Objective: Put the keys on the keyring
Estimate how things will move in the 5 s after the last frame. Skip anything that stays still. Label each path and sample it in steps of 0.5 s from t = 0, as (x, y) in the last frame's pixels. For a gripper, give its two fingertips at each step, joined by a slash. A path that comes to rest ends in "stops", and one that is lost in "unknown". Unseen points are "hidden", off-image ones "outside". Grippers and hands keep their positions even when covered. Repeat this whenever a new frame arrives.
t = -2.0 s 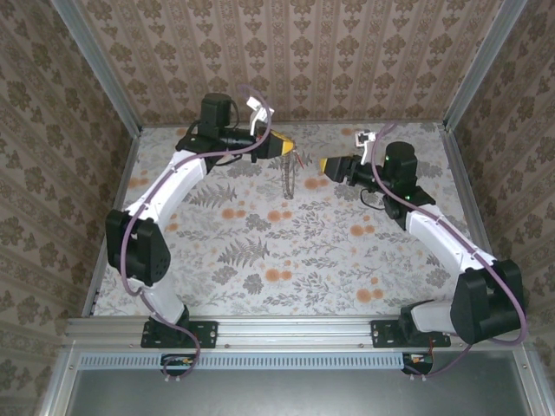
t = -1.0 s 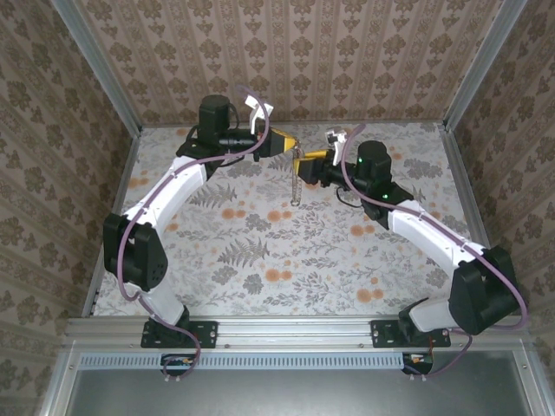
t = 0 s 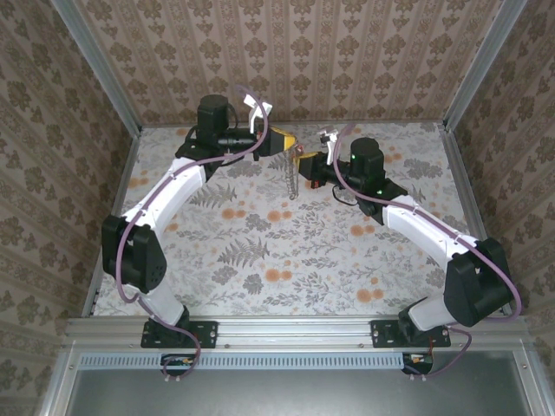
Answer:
metal keyring plate with small rings: (292, 172) (292, 172) (284, 170) (282, 171) (283, 171) (286, 166) (289, 157) (282, 149) (289, 153) (290, 157) (296, 157)
key with red tag: (300, 152) (297, 154) (290, 156) (286, 155) (286, 153) (287, 150) (285, 137) (283, 131) (293, 137) (293, 144) (301, 143)
robot's left gripper: (294, 141)/(294, 141) (291, 140)/(291, 140) (291, 141)/(291, 141) (290, 142)/(290, 142) (285, 140)/(285, 140) (284, 133)/(284, 133) (280, 122)/(280, 122) (279, 114)/(279, 114) (290, 121)/(290, 121) (294, 125)/(294, 125) (298, 127)/(298, 127)
robot's right gripper: (295, 159)/(296, 159) (292, 165)/(293, 164) (286, 168)/(286, 168) (282, 173)/(289, 169) (304, 175)/(327, 167) (332, 159)/(365, 158) (330, 152)/(358, 154) (317, 125)/(324, 128) (306, 120)/(310, 122) (299, 131)/(303, 132) (306, 140)/(313, 141)

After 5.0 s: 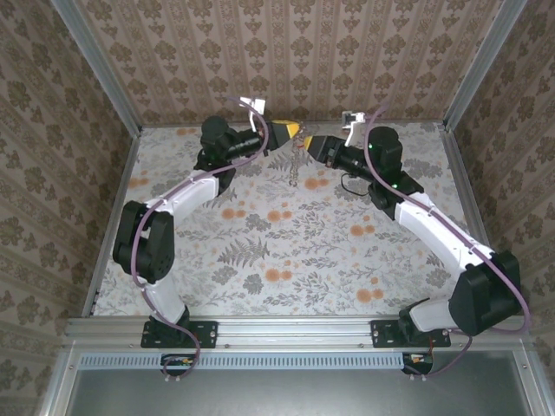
metal keyring plate with small rings: (296, 157) (300, 159) (306, 160) (302, 161) (300, 161) (304, 163) (304, 165) (303, 164) (297, 160) (296, 176) (302, 172)
key with red tag: (301, 143) (304, 145) (308, 146) (304, 146) (304, 146) (306, 148) (306, 148) (307, 149) (308, 150) (304, 159) (302, 160)
robot's left gripper: (297, 126)/(297, 126) (301, 127)/(301, 127) (302, 129)/(302, 129) (302, 128)/(302, 128) (302, 128)/(302, 128) (304, 129)/(304, 129) (304, 130)/(304, 130) (304, 130)/(304, 130) (291, 115)/(296, 120) (290, 121)/(292, 128) (293, 137)/(295, 141)
robot's right gripper: (306, 140)/(312, 141) (310, 127)/(316, 129) (306, 125)/(309, 127) (308, 124)/(310, 126) (307, 126)/(309, 128) (306, 129)/(308, 131) (306, 131)/(307, 132) (307, 132)/(307, 132) (309, 135)/(309, 135) (304, 143)/(304, 143) (303, 147)/(303, 147)

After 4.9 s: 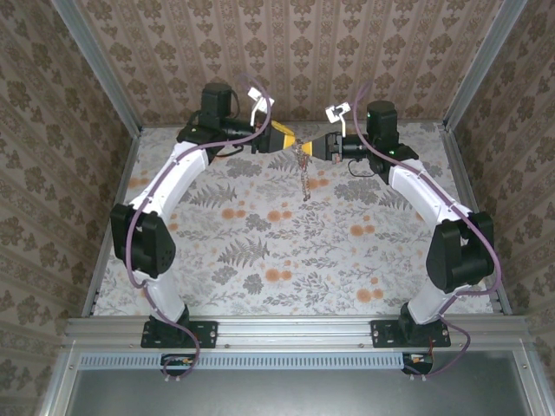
key with red tag: (302, 160) (304, 161) (304, 162) (304, 162) (304, 163) (311, 163) (315, 159) (314, 154) (316, 154) (314, 158) (312, 159)
robot's left gripper: (293, 136)/(294, 141) (297, 141)/(298, 145) (299, 143)/(300, 146) (300, 145)/(301, 148) (302, 148)/(303, 149) (304, 148)/(304, 148) (310, 144)/(310, 144) (310, 139)/(310, 139) (313, 140)/(313, 140) stops
robot's right gripper: (303, 147)/(303, 147) (303, 147)/(303, 147) (303, 147)/(303, 147) (304, 147)/(304, 147) (304, 148)/(304, 148) (305, 147)/(306, 147) (322, 145)/(326, 143) (320, 152)/(327, 148) (313, 156)/(319, 153) (313, 157)/(313, 156) (307, 160)/(308, 160)

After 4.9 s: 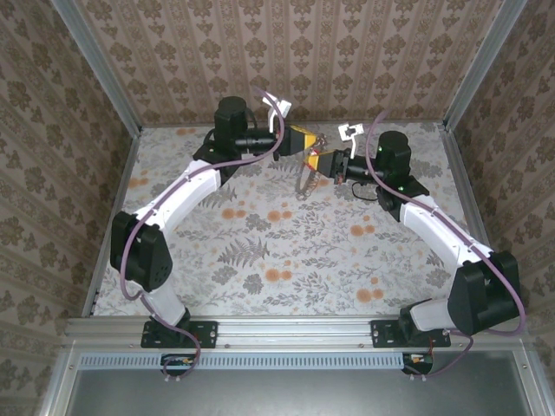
metal keyring plate with small rings: (310, 169) (308, 168) (306, 172) (310, 172) (311, 179) (310, 181) (314, 180) (316, 180) stops
key with red tag: (311, 159) (313, 159) (320, 162) (322, 159) (322, 161) (322, 162) (328, 161) stops
robot's left gripper: (315, 139)/(315, 139) (315, 141)/(315, 141) (314, 142)/(314, 142) (312, 145)/(312, 145) (312, 149)/(312, 149) (314, 154)/(314, 154) stops
robot's right gripper: (309, 159)/(309, 159) (308, 161)/(308, 160) (316, 163)/(317, 163) (319, 164)/(319, 164) (318, 164)/(319, 164) (319, 167)/(319, 166) (326, 165)/(326, 165) (326, 159)/(326, 159) (326, 158)/(326, 158) (327, 165)/(328, 165) (328, 163)/(328, 162)

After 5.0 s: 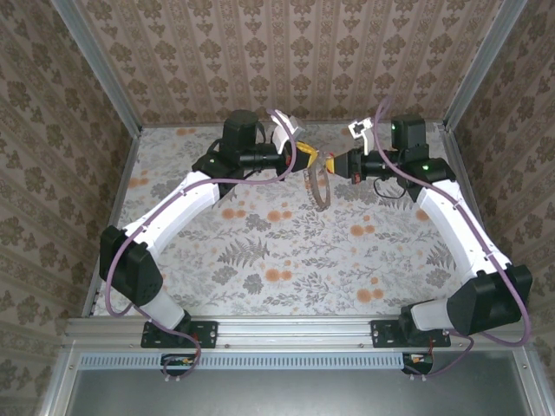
metal keyring plate with small rings: (318, 180) (320, 169) (321, 172) (319, 177) (314, 179) (317, 183) (321, 185) (321, 179) (323, 180) (321, 181) (318, 182)

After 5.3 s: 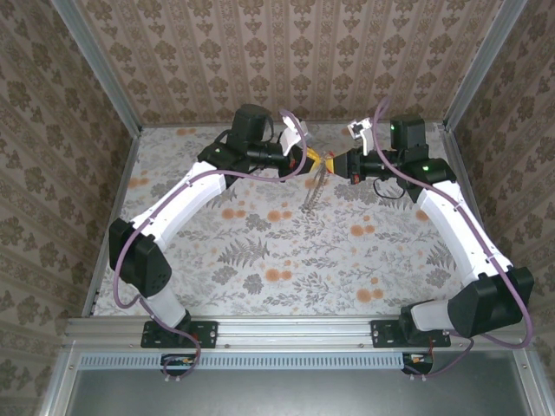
metal keyring plate with small rings: (317, 183) (313, 178) (310, 172) (295, 153) (290, 182) (285, 191) (286, 204) (288, 211) stops
key with red tag: (330, 160) (324, 156) (318, 153) (304, 136) (305, 176) (309, 186) (311, 208) (313, 223) (314, 229) stops
robot's left gripper: (320, 162)/(320, 162) (317, 155)/(319, 159) (302, 148)/(307, 156) (284, 139)/(290, 147) (280, 140)/(287, 148) (285, 142)/(292, 150) (287, 143)/(293, 151) (287, 143)/(294, 151) (286, 142)/(295, 152) (264, 137)/(287, 152) (178, 157)/(211, 158)
robot's right gripper: (327, 163)/(327, 163) (325, 160)/(325, 160) (316, 154)/(317, 154) (302, 138)/(302, 138) (302, 175)/(303, 175) (306, 185)/(306, 186) (308, 209)/(309, 209) (313, 221)/(315, 222) (316, 217)/(327, 219) (322, 198)/(344, 198) (375, 168)/(405, 177)

